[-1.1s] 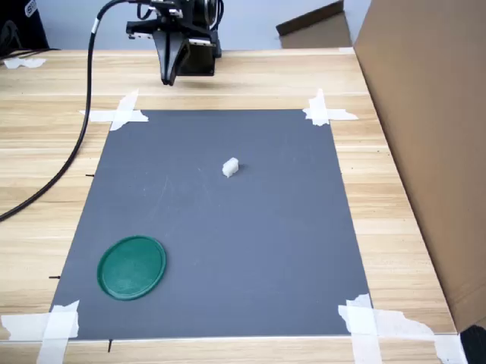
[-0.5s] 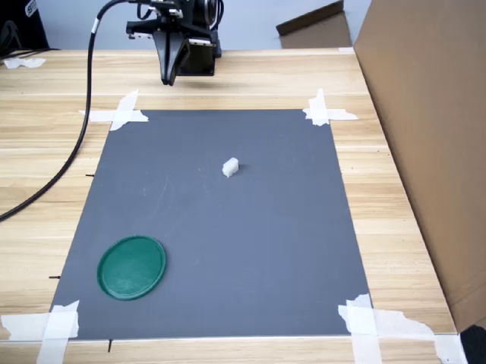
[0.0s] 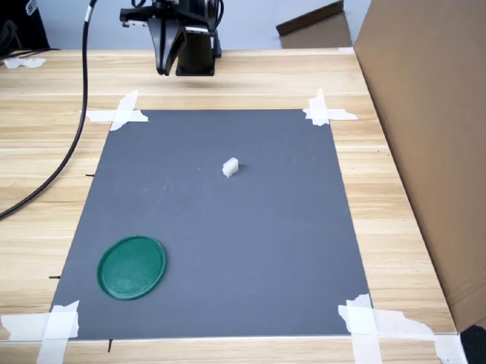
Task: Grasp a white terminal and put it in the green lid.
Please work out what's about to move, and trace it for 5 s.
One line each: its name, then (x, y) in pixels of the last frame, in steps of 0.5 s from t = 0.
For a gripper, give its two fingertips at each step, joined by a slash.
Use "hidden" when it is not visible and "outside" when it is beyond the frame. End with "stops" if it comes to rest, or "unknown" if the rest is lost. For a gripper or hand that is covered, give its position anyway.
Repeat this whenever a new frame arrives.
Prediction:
white terminal: (230, 167) (230, 167) (230, 167) (230, 167) (230, 167) (230, 167) (230, 167) (230, 167) (231, 167) (232, 162) (202, 168)
gripper: (164, 73)/(164, 73) (193, 69)/(193, 69) (210, 69)/(189, 78) (234, 71)/(202, 99) (219, 114)/(199, 147) (228, 128)/(214, 158) (230, 151)/(218, 182) (239, 150)/(226, 181) (235, 153)/(220, 183) (231, 161)/(224, 174) (239, 139)/(228, 154)

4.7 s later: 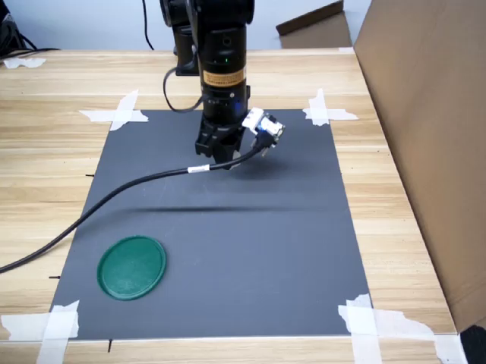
white terminal: (232, 159) (181, 174) hidden hidden hidden hidden (132, 263) stops
gripper: (233, 153)/(225, 167) (190, 159)/(173, 174) (152, 196)/(130, 211) (130, 224)/(108, 237) (125, 251)/(102, 266) (142, 249)/(117, 267) (144, 237)/(105, 262) (146, 169)/(115, 184) (141, 94)/(141, 94) (114, 1)/(114, 1) (153, 17)/(153, 17)

